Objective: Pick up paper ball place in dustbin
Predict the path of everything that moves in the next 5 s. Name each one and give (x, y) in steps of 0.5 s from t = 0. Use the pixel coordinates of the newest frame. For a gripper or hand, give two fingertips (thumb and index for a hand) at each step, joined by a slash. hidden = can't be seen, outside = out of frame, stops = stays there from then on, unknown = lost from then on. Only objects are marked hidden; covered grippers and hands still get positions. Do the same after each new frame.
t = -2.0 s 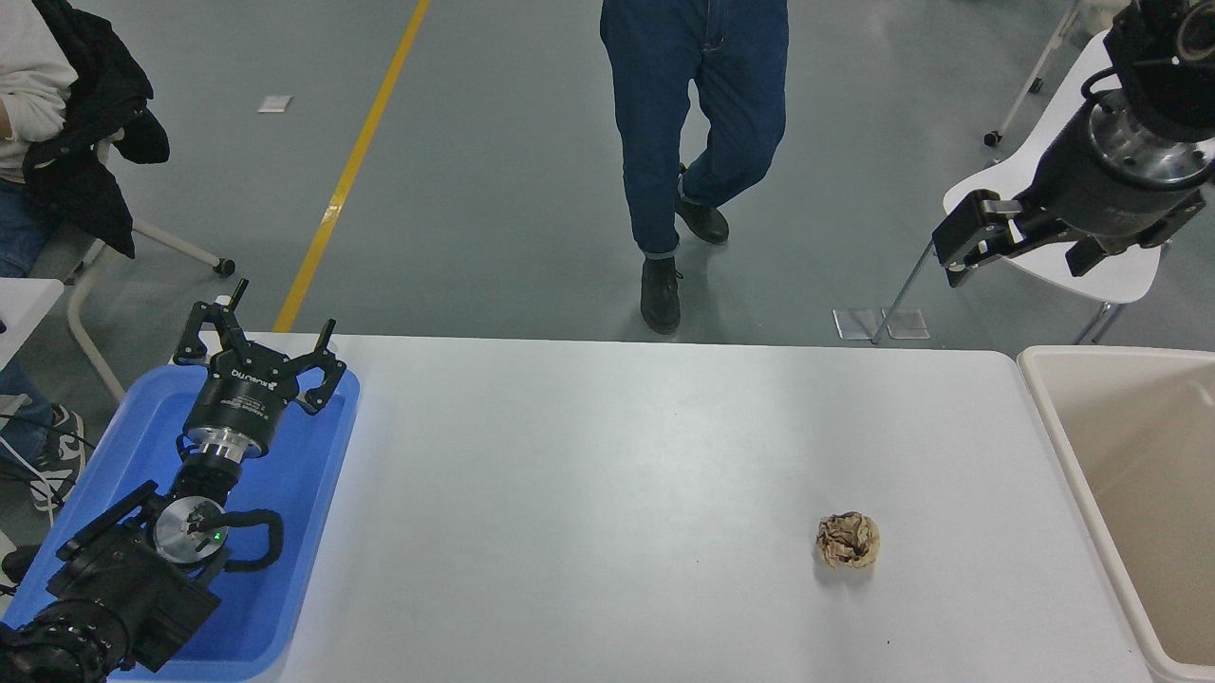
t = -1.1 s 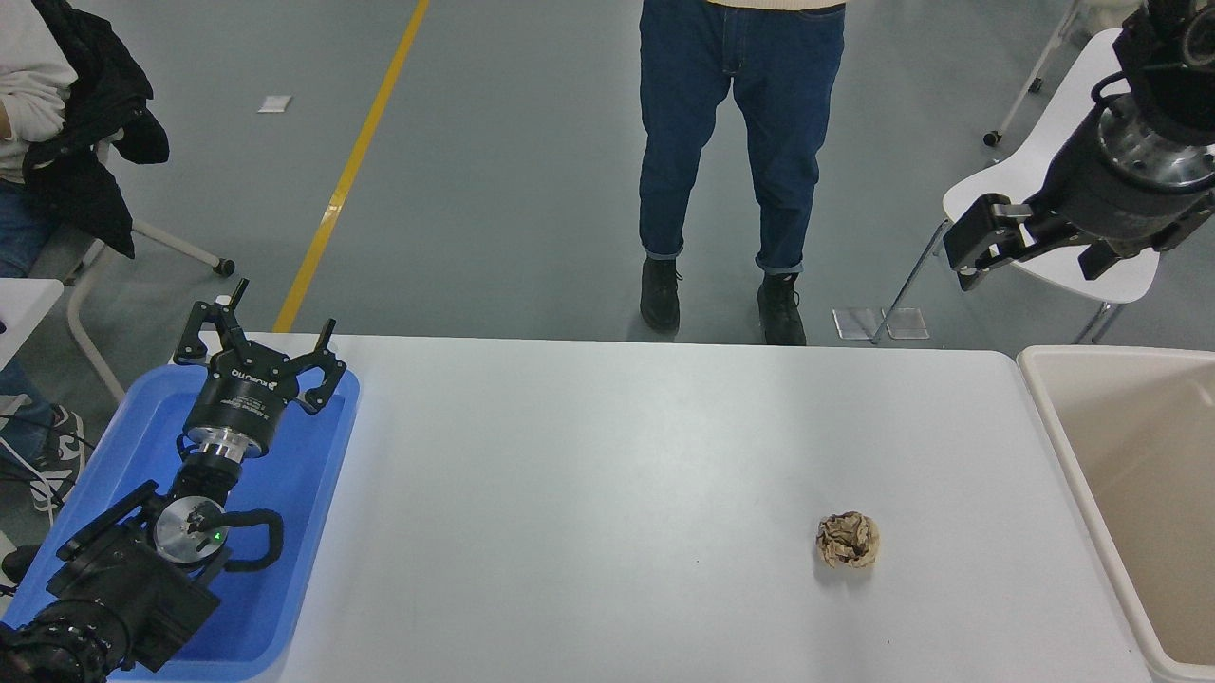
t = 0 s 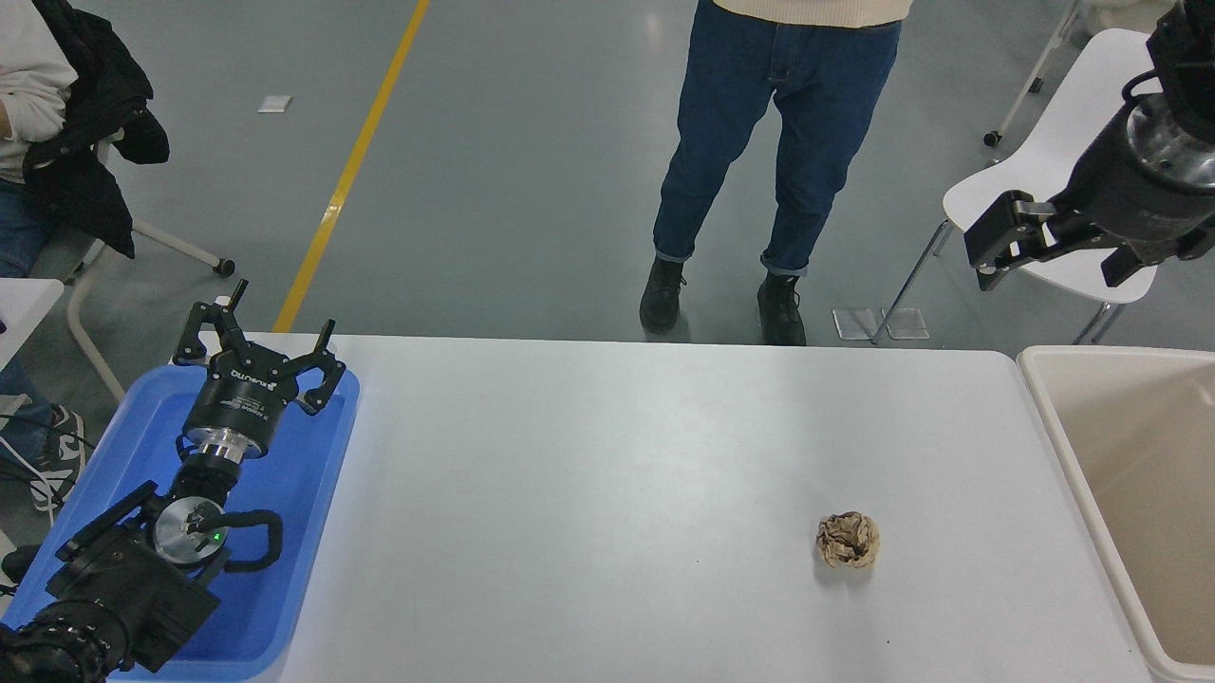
crumpled brown paper ball: (847, 541) (847, 541) (847, 541) (847, 541) (847, 541) (847, 541) (845, 548) (871, 556) (904, 565) (913, 458) (945, 373)
human hand: outside outside (910, 10)/(918, 15) (873, 23)/(882, 36) (883, 8)/(885, 17) outside outside outside outside outside outside
robot's right gripper: (990, 285)/(1107, 283) (935, 391)/(1037, 398) (854, 504)/(942, 512) (842, 516)/(921, 517) (820, 530)/(895, 535) (824, 534)/(898, 542) (846, 551)/(850, 552) (871, 565)/(871, 565) (913, 572)/(913, 572) (918, 490)/(918, 490) (947, 372)/(947, 372)

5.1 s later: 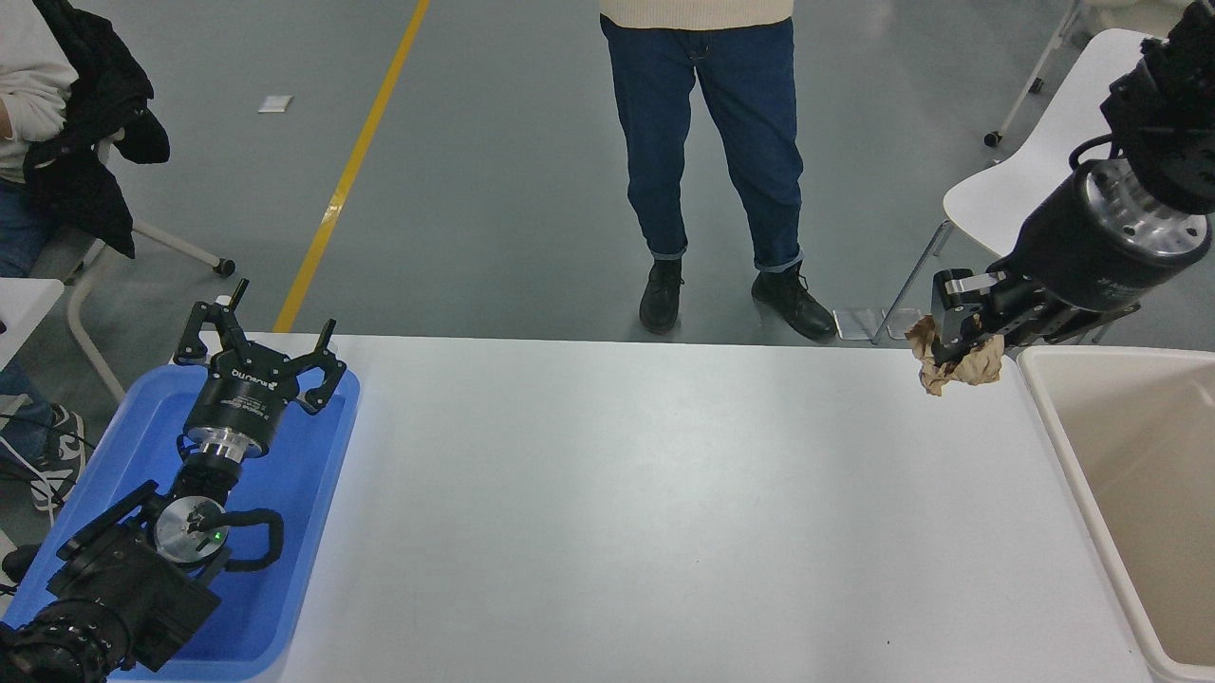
crumpled brown paper ball: (955, 355) (1098, 362) hidden hidden hidden hidden hidden hidden hidden hidden hidden
robot's right gripper: (958, 362)/(958, 362) (1098, 370)/(1098, 370) outside outside outside outside outside outside outside (1182, 366)/(1178, 442) (1025, 258)/(979, 320)

